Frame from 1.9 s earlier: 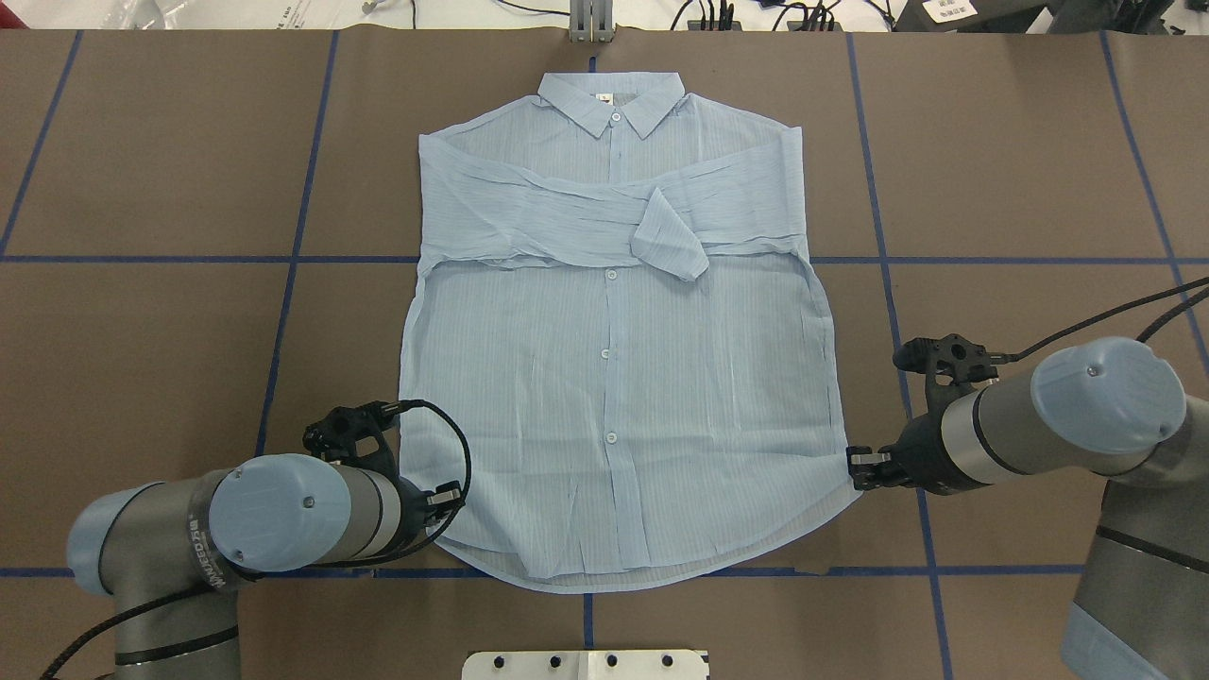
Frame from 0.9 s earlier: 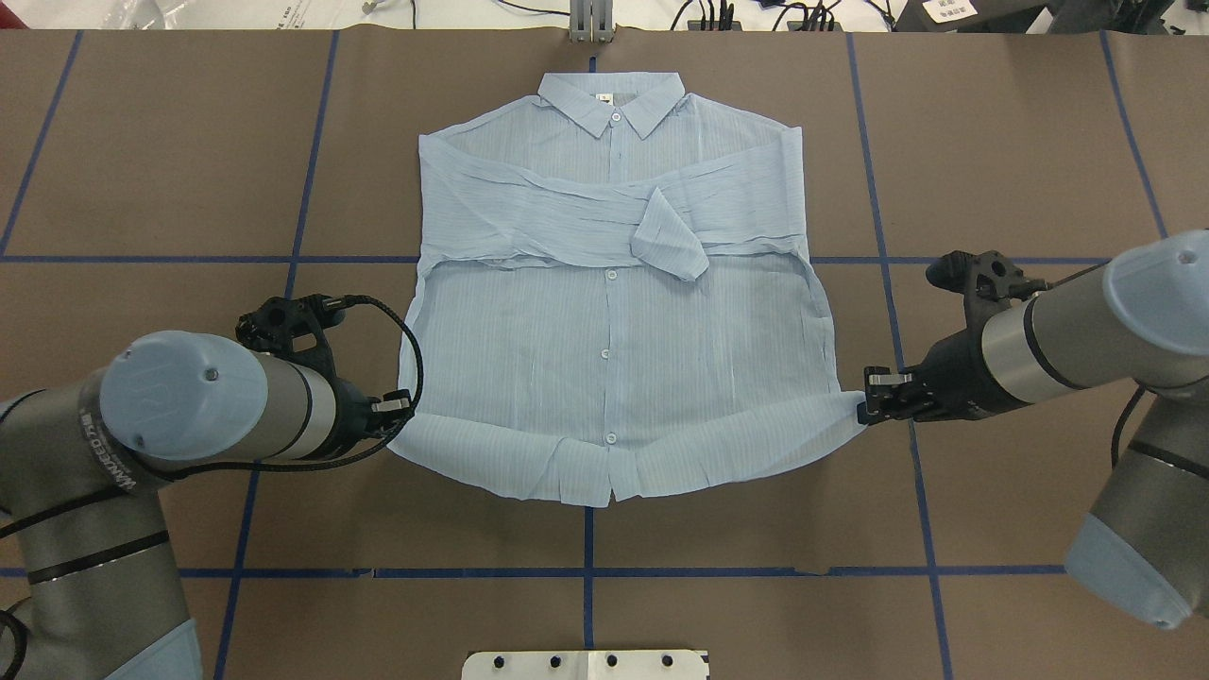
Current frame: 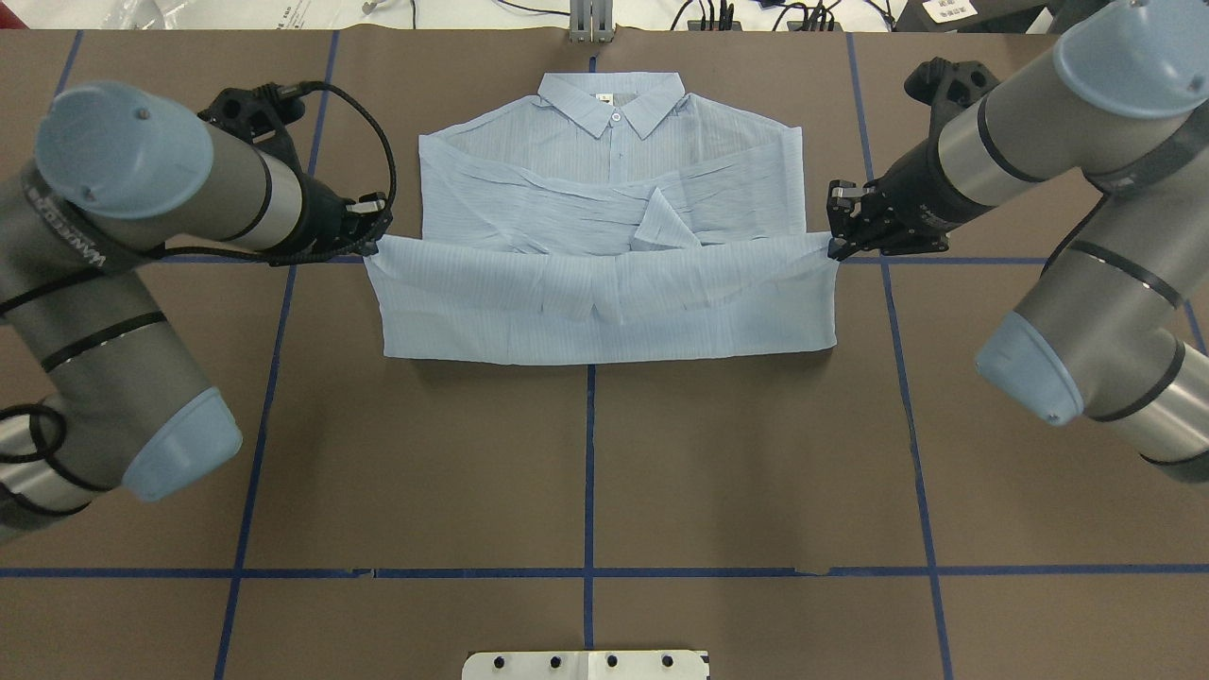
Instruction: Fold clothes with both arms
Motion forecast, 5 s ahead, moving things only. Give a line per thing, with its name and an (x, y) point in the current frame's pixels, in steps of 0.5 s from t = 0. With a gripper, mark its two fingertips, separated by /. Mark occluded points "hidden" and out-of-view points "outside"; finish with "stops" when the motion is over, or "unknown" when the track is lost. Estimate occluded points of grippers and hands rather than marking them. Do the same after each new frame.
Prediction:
light blue button-up shirt: (608, 234) (610, 215) (608, 193) stops
robot's left gripper: (373, 246)/(373, 246) (385, 149)/(386, 148) (394, 96)/(394, 96) (394, 104)/(394, 103) (404, 112)/(405, 112) (416, 113)/(416, 113) (417, 112)/(418, 111) (401, 119)/(433, 99) (388, 120)/(440, 86) stops
robot's right gripper: (832, 250)/(832, 250) (824, 134)/(824, 134) (808, 78)/(809, 78) (794, 88)/(794, 88) (778, 128)/(779, 128) (807, 112)/(807, 112) (808, 108)/(810, 108) (784, 104)/(823, 110) (776, 157)/(840, 167) (785, 228)/(842, 234) (793, 246)/(822, 249)

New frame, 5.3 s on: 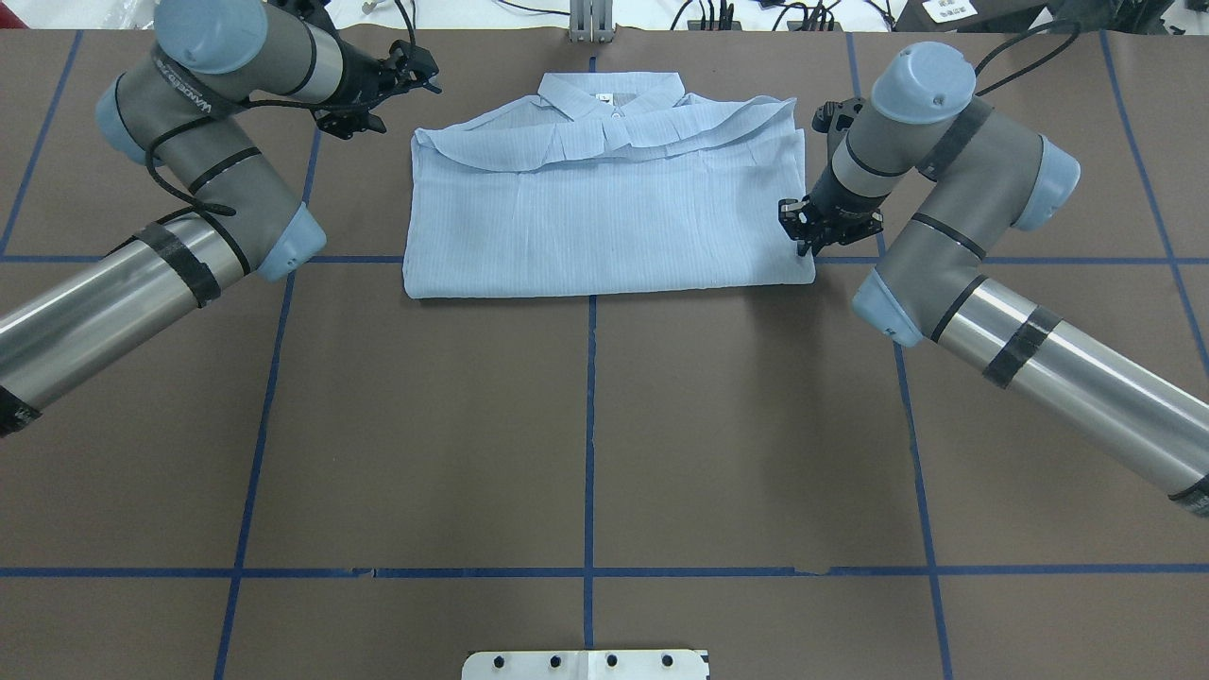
light blue button-up shirt: (612, 196) (613, 198) (630, 212) (662, 263) (700, 339) (738, 414) (754, 446) stops
robot's left gripper: (386, 125)/(436, 89) (383, 127)/(434, 91) (379, 128)/(429, 93) (373, 132)/(423, 97) (368, 137)/(418, 102) (361, 143)/(411, 108) (399, 184)/(449, 148) (467, 263)/(518, 217) (487, 316)/(541, 270) (510, 339)/(563, 296) (514, 347)/(565, 306)
robot's right gripper: (802, 251)/(811, 251) (802, 256)/(803, 256) (833, 285)/(834, 285) (876, 367)/(877, 367) (897, 535)/(898, 535) outside (806, 608)/(877, 607) (785, 410)/(860, 424) (773, 368)/(846, 385) stops

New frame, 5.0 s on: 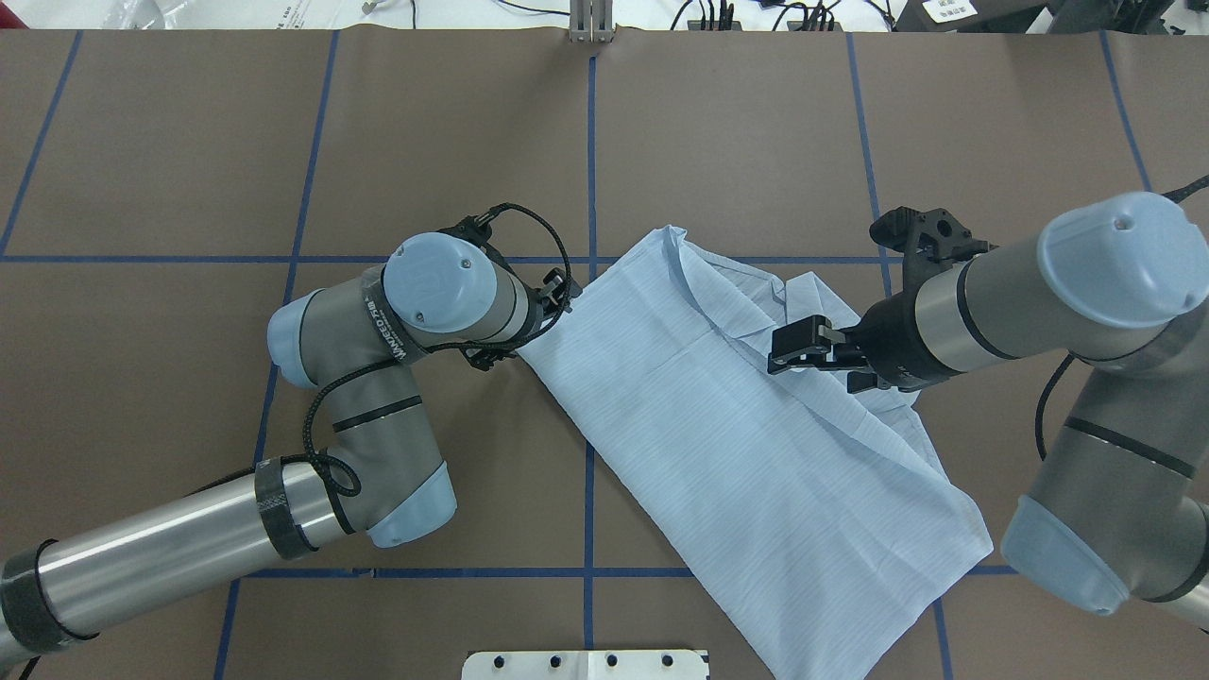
light blue button-up shirt: (754, 446) (754, 446) (754, 446) (755, 444) (715, 409) (662, 363) (608, 317) (594, 305) stops
robot's left gripper: (514, 347)/(564, 306) (512, 356)/(561, 318) (524, 351)/(554, 327) (541, 335)/(541, 335) (503, 266)/(504, 265) (461, 175)/(462, 175) (492, 100)/(492, 100) (506, 80)/(508, 79) (478, 78)/(522, 52) (441, 105)/(495, 72) (393, 154)/(447, 122)
robot's right gripper: (772, 366)/(845, 383) (772, 367)/(845, 384) (772, 367)/(845, 384) (773, 366)/(846, 384) (772, 362)/(844, 380) (773, 352)/(845, 370) (772, 331)/(844, 352) (774, 325)/(847, 346) (773, 322)/(845, 343) (718, 308)/(789, 323) (665, 329)/(733, 327)

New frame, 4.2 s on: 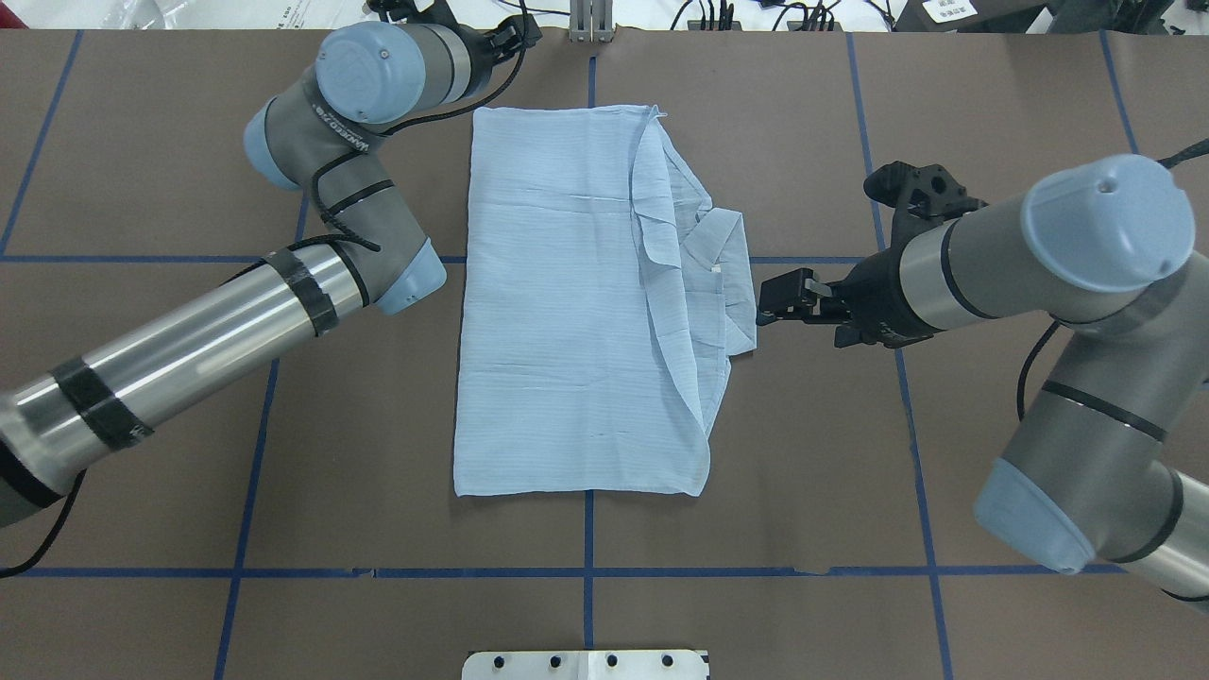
robot's left gripper: (469, 76)/(524, 43) (421, 130)/(474, 98) (384, 167)/(437, 133) (385, 178)/(436, 141) (395, 186)/(446, 147) (417, 201)/(468, 161) (424, 228)/(478, 189) (449, 334)/(511, 297) (474, 429)/(536, 388) (455, 467)/(516, 427) (441, 496)/(501, 459)
robot's right gripper: (760, 317)/(832, 337) (690, 312)/(761, 322) (655, 338)/(722, 330) (656, 363)/(721, 348) (676, 361)/(739, 341) (751, 320)/(813, 294) (764, 295)/(827, 271) (751, 296)/(819, 280) (740, 314)/(810, 305) (723, 331)/(794, 323) (718, 332)/(790, 326)

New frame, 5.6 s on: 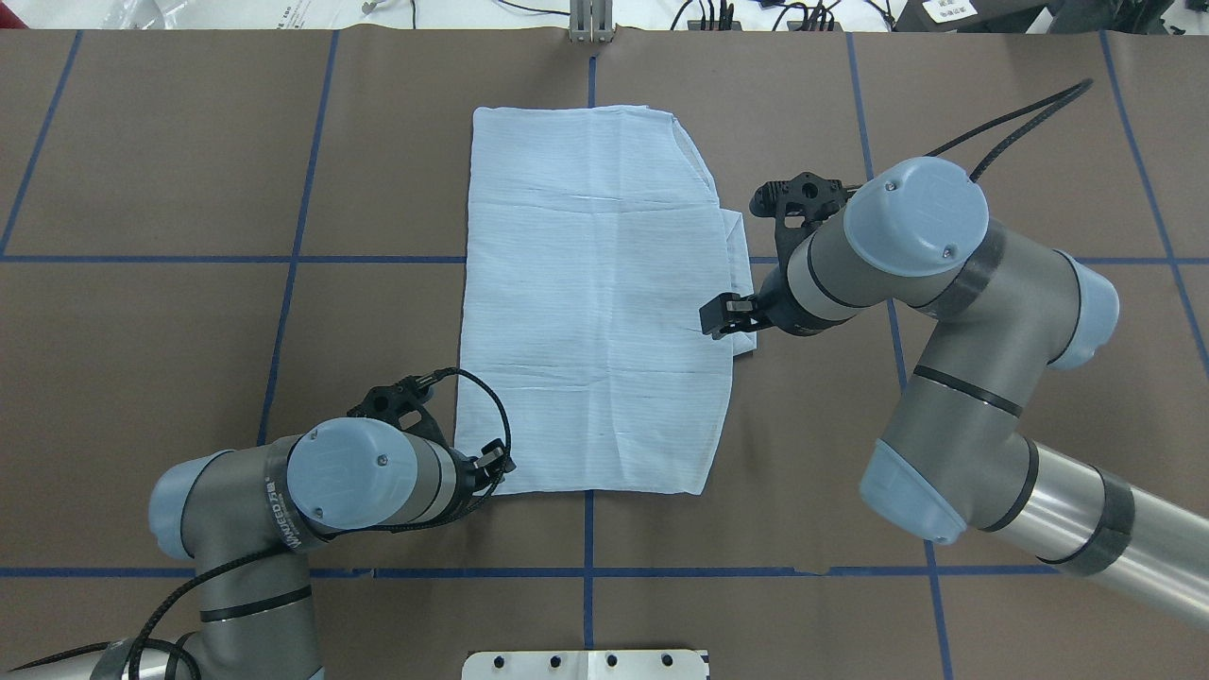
robot's left gripper: (458, 499)/(496, 476) (458, 495)/(492, 475) (457, 491)/(484, 475) (471, 486)/(475, 483) (475, 484)/(476, 483) (477, 476)/(478, 476) stops
robot's right gripper: (717, 332)/(790, 326) (717, 332)/(790, 326) (718, 333)/(791, 327) (719, 333)/(791, 327) (716, 337)/(788, 333) (682, 385)/(754, 398) (656, 436)/(723, 473) (650, 457)/(713, 501) (652, 460)/(714, 502) stops

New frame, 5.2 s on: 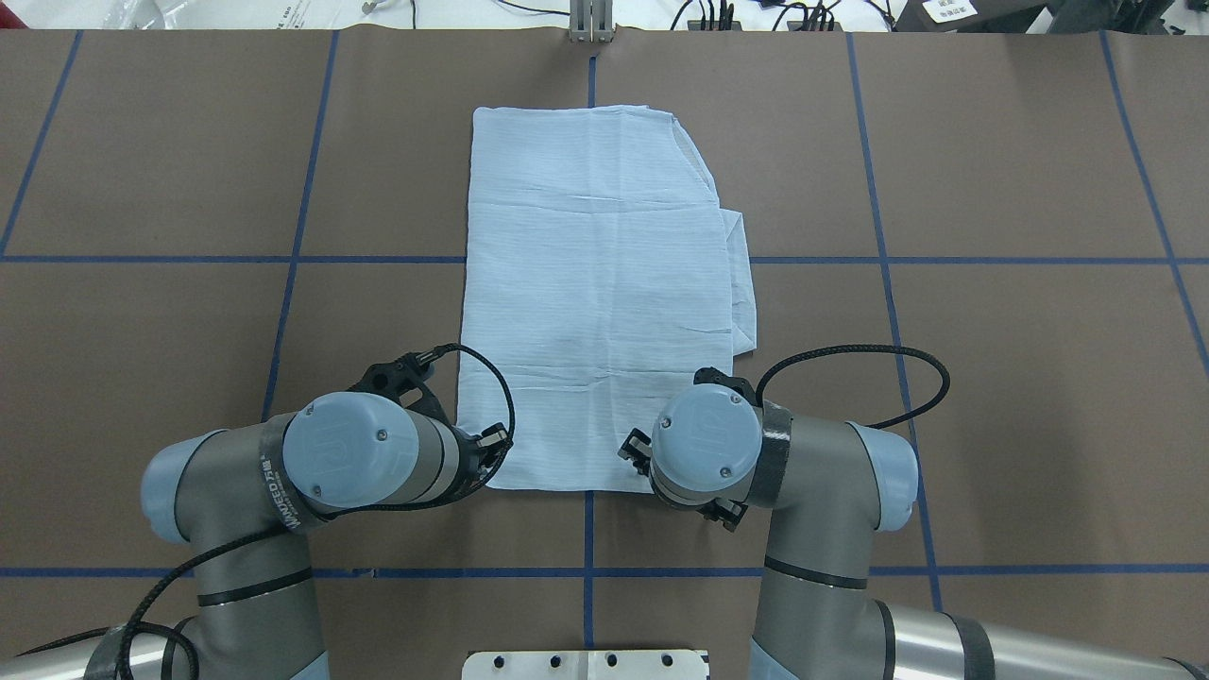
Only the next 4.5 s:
robot's right gripper: (648, 468)/(708, 509) (654, 473)/(704, 507) (658, 475)/(702, 505) (653, 470)/(714, 511) (653, 470)/(713, 510) (656, 473)/(713, 511) (660, 476)/(707, 507) (662, 478)/(702, 505) (663, 479)/(695, 501) (674, 486)/(675, 487)

